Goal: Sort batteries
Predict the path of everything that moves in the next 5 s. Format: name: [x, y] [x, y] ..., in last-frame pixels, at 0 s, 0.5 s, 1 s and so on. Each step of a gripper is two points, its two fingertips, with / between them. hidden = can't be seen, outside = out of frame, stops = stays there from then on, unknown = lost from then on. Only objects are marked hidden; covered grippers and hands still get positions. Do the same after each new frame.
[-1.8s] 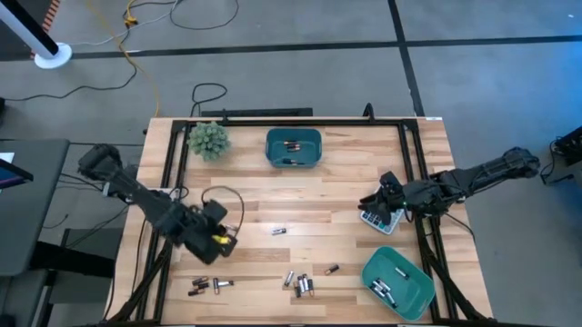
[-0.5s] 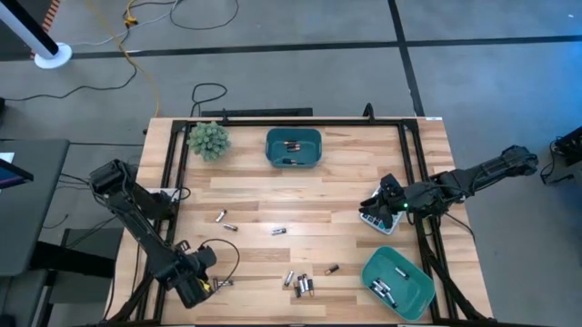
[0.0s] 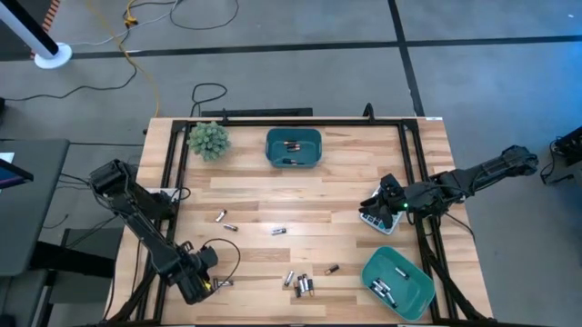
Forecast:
robot's left gripper: [201, 271]/[204, 278] [196, 270]/[199, 276] [196, 268]/[197, 270] [206, 244]/[207, 245] [247, 180]/[248, 182] [285, 146]/[285, 148] [293, 153]/[293, 155] [295, 148]/[295, 154] [284, 134]/[286, 141] [283, 190]/[284, 197] [255, 205]/[255, 212]
robot's right gripper: [359, 210]/[361, 204] [359, 210]/[361, 204] [359, 211]/[361, 204] [359, 210]/[360, 204] [350, 208]/[354, 202] [338, 190]/[343, 186] [337, 182]/[341, 180] [337, 183]/[342, 180] [337, 183]/[342, 180] [332, 188]/[335, 181] [304, 207]/[307, 197]

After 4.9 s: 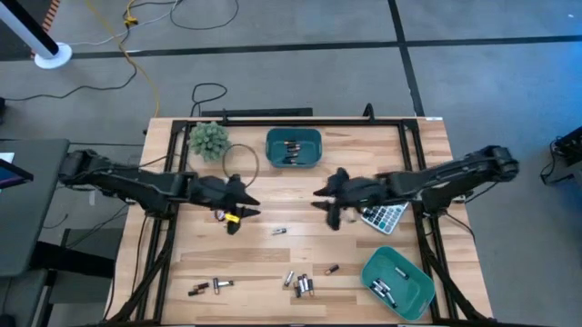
robot's left gripper: [260, 203]/[261, 211] [238, 210]/[237, 218] [226, 208]/[224, 215] [220, 208]/[219, 215] [220, 208]/[219, 215] [218, 209]/[217, 216] [218, 209]/[217, 216] [218, 207]/[218, 215] [226, 204]/[226, 212] [232, 207]/[232, 214] [231, 207]/[232, 214]
robot's right gripper: [311, 204]/[313, 194] [279, 221]/[282, 210] [253, 233]/[256, 222] [278, 233]/[279, 222] [283, 233]/[283, 227] [289, 227]/[289, 226] [313, 220]/[314, 219] [367, 254]/[368, 253] [389, 278]/[390, 277] [391, 283]/[394, 280] [387, 287]/[393, 279]

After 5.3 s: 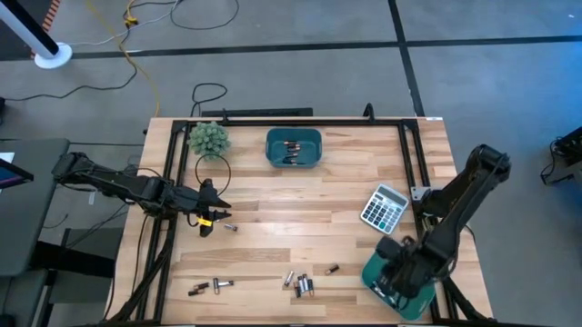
black and copper battery: [332, 270] [332, 270] hidden hidden hidden hidden hidden hidden hidden [306, 154] [306, 154]
robot's left gripper: [231, 207]/[232, 214] [232, 207]/[232, 214] [232, 207]/[232, 214] [232, 207]/[232, 214] [232, 206]/[232, 214] [233, 206]/[232, 214] [234, 197]/[235, 205] [234, 197]/[235, 205] [234, 197]/[235, 205] [235, 194]/[237, 200] [219, 196]/[224, 201]
robot's right gripper: [382, 274]/[387, 266] [351, 252]/[354, 244] [332, 273]/[331, 264] [332, 273]/[331, 267] [328, 252]/[328, 251] [321, 180]/[321, 179] [305, 148]/[305, 147] [305, 155]/[306, 154] [302, 150]/[306, 144] [313, 147]/[318, 142] [325, 201]/[331, 199]

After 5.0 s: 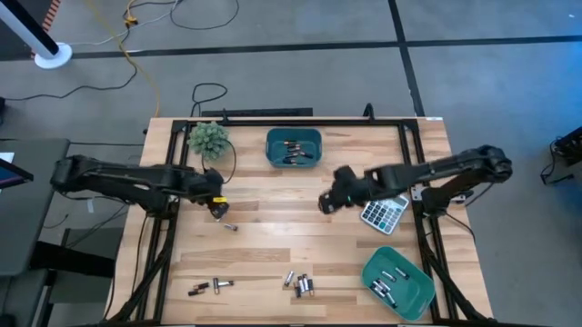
silver battery: [221, 215] hidden hidden hidden hidden [273, 213] hidden [319, 209] [329, 208] [346, 207] [360, 206]
robot's left gripper: [219, 196]/[224, 201] [217, 208]/[222, 213] [224, 211]/[229, 215] [225, 218]/[230, 222] [236, 210]/[237, 211] [285, 207]/[285, 207] [286, 204]/[286, 204] [273, 217]/[273, 217] [245, 219]/[245, 219] [232, 216]/[232, 222] [231, 219]/[230, 229]
robot's right gripper: [325, 201]/[331, 199] [325, 216]/[330, 214] [324, 215]/[330, 212] [329, 229]/[333, 224] [363, 222]/[365, 216] [396, 217]/[397, 209] [394, 228]/[394, 221] [390, 238]/[391, 231] [384, 230]/[385, 224] [374, 217]/[377, 213] [370, 211]/[373, 207]

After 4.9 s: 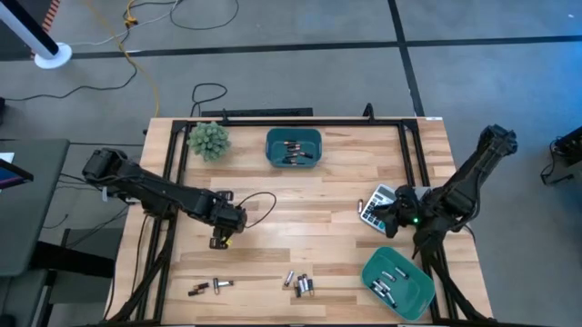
robot's left gripper: [231, 218]/[230, 229] [232, 227]/[231, 236] [232, 226]/[232, 228] [262, 210]/[262, 212] [334, 228]/[334, 231] [377, 262]/[377, 264] [379, 271]/[379, 274] [381, 262]/[381, 272] [372, 248]/[372, 257] [332, 250]/[333, 258] [261, 245]/[261, 252]
robot's right gripper: [370, 211]/[373, 208] [370, 211]/[373, 207] [370, 211]/[373, 207] [370, 212]/[373, 208] [370, 212]/[373, 208] [372, 210]/[376, 205] [374, 208]/[377, 203] [374, 208]/[378, 203] [374, 208]/[378, 204] [366, 213]/[370, 209] [345, 209]/[350, 207]

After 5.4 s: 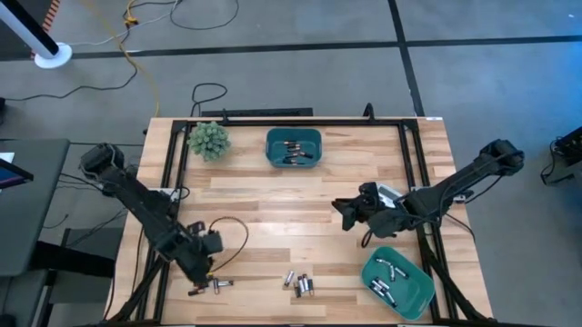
black and copper battery: [195, 292] hidden hidden hidden hidden hidden hidden hidden hidden hidden [199, 264]
robot's left gripper: [214, 254]/[215, 261] [201, 279]/[202, 286] [203, 284]/[204, 291] [203, 278]/[204, 285] [205, 272]/[206, 278] [204, 264]/[206, 271] [208, 250]/[210, 256] [210, 246]/[213, 252] [208, 245]/[209, 247] [220, 231]/[221, 233] [267, 209]/[268, 211]
robot's right gripper: [332, 202]/[335, 200] [329, 198]/[332, 195] [329, 198]/[332, 196] [329, 198]/[332, 196] [329, 198]/[332, 196] [329, 198]/[332, 196] [329, 198]/[332, 196] [329, 198]/[332, 196] [328, 200]/[331, 197] [354, 210]/[357, 205] [377, 226]/[379, 220]

